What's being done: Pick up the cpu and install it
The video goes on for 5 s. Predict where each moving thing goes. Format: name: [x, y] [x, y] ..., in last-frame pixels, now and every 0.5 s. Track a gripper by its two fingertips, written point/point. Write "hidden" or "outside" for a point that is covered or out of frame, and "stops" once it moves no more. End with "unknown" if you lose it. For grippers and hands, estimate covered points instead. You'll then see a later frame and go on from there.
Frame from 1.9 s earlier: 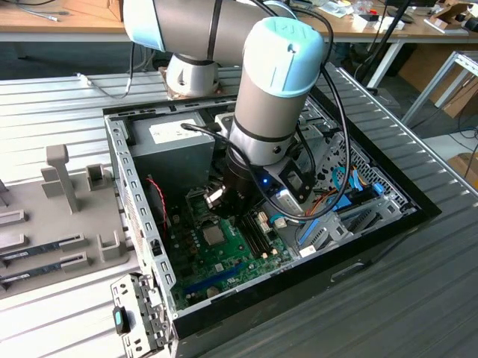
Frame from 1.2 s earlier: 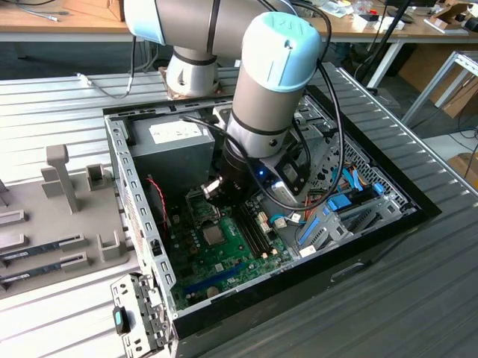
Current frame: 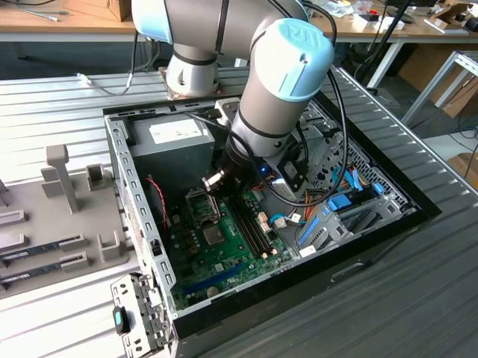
gripper: [228, 199]/[228, 199] [227, 198]/[227, 198] [227, 198]/[227, 198] [227, 198]/[226, 198] [226, 198]/[226, 198] [226, 198]/[225, 198] [226, 196]/[226, 196] [226, 195]/[225, 195] [225, 189]/[225, 189] [223, 184]/[223, 185] [222, 185]/[221, 185]

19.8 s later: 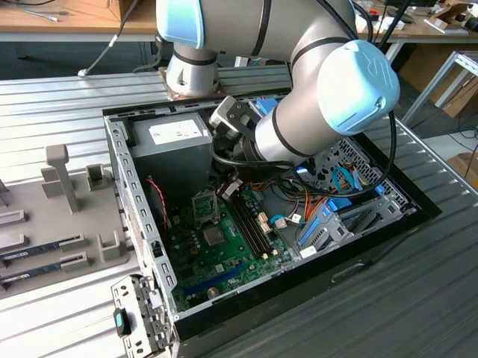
metal CPU socket load plate: [205, 208] [206, 209] [206, 210] [207, 211] [207, 212] [207, 213] [208, 219] [210, 228] [212, 235] stops
thin metal socket lever: [217, 204] [217, 205] [217, 206] [218, 207] [218, 208] [218, 210] [220, 214] [223, 219] [225, 223] stops
gripper: [220, 185]/[220, 186] [221, 187]/[221, 188] [222, 190]/[222, 190] [224, 193]/[224, 193] [225, 195]/[225, 196] [227, 198]/[227, 199] [228, 200]/[228, 201] [229, 202]/[228, 202] [229, 202]/[228, 202] [233, 204]/[233, 205] [237, 211]/[237, 211]

